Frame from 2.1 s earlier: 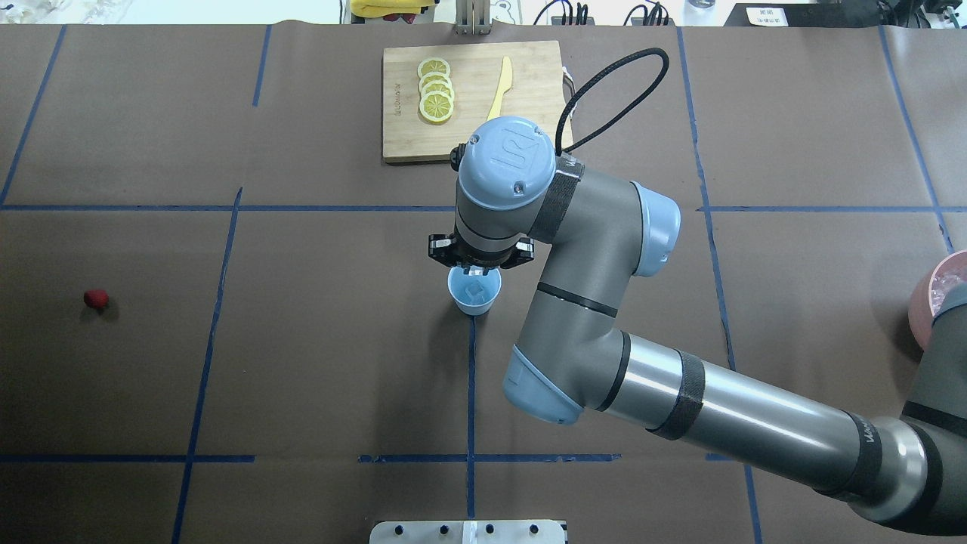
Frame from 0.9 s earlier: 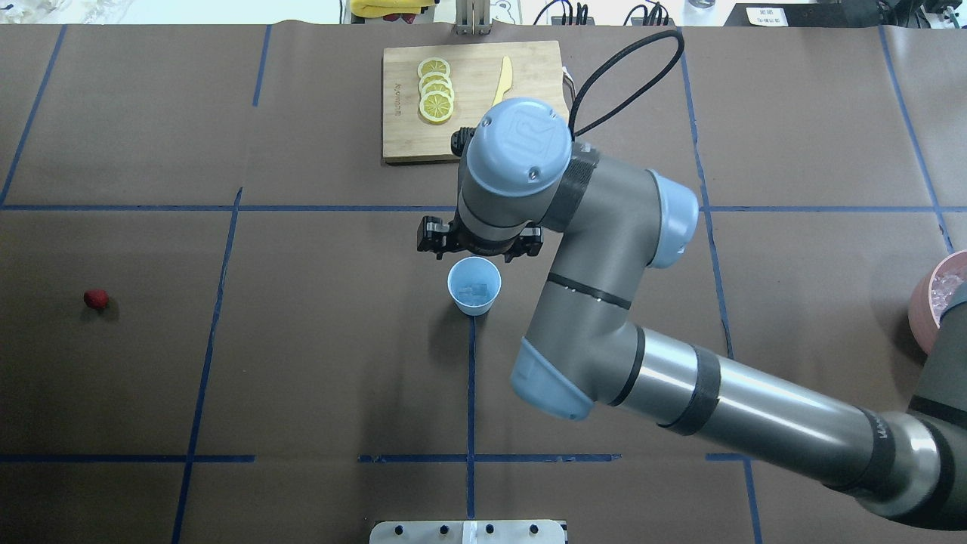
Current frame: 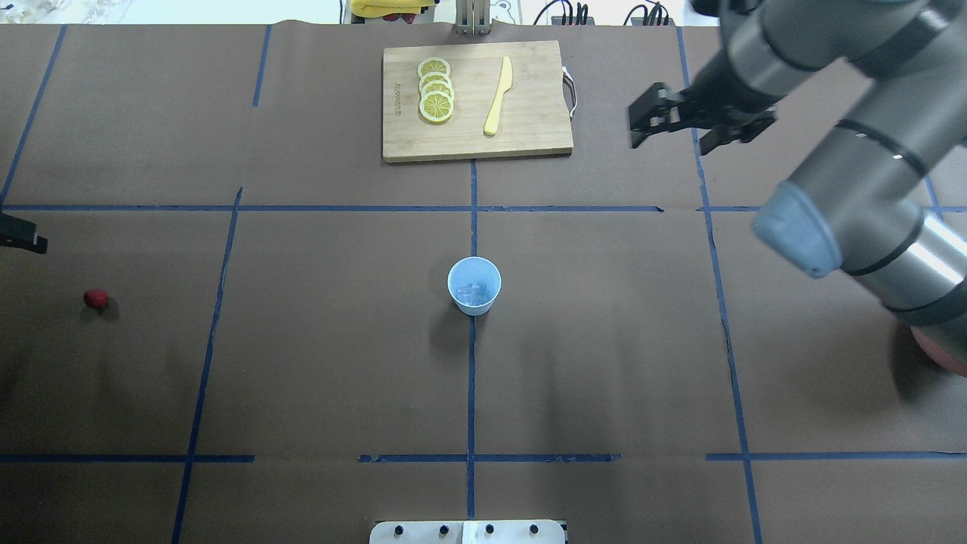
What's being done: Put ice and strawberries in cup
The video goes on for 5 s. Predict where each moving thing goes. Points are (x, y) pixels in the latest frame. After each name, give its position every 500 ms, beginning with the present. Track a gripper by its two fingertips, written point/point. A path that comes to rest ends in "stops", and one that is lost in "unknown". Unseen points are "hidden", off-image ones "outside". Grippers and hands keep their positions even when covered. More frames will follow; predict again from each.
red strawberry: (97, 299) (97, 299) (97, 299) (97, 299) (97, 299) (97, 299) (100, 301) (137, 281) (251, 229) (380, 216) (429, 247)
robot's left gripper: outside/(41, 247) (41, 285)/(99, 279) (60, 297)/(115, 292) (71, 293)/(125, 289) (75, 295)/(122, 290) (78, 296)/(118, 292) (90, 295)/(109, 293) (122, 282)/(142, 279) (241, 226)/(262, 220) (380, 218)/(401, 209) (441, 261)/(460, 253)
robot's right gripper: (638, 143)/(700, 149) (850, 134)/(907, 126) (955, 158)/outside (965, 168)/outside (965, 167)/outside (965, 166)/outside (965, 167)/outside outside outside outside outside

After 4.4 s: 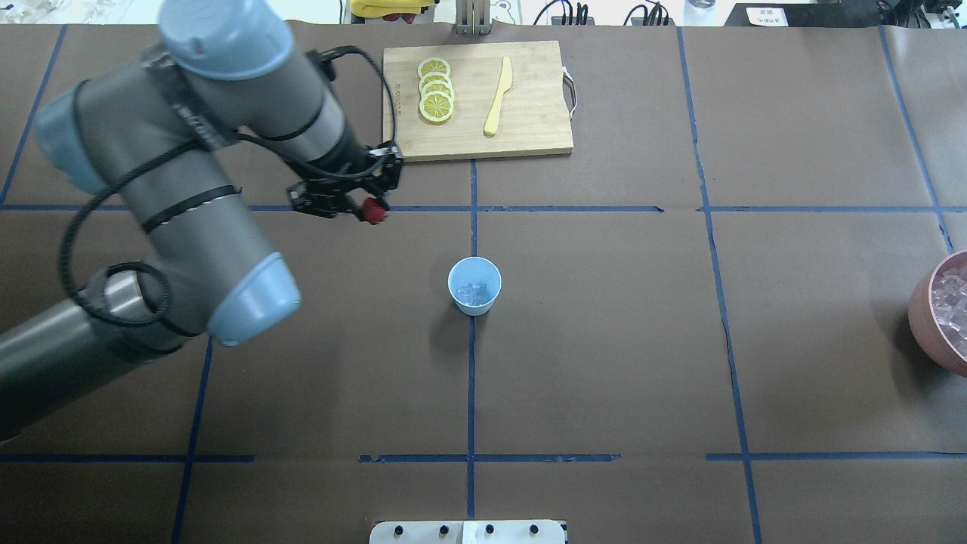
red strawberry: (373, 212) (422, 242) (459, 267) (470, 275) (483, 284) stops
robot's left gripper: (361, 217)/(382, 208) (438, 258)/(458, 249) (448, 269)/(467, 261) (459, 278)/(478, 270) (452, 284)/(490, 268) (432, 275)/(489, 252) (339, 251)/(402, 237) (204, 199)/(271, 200) (44, 154)/(111, 166) outside outside

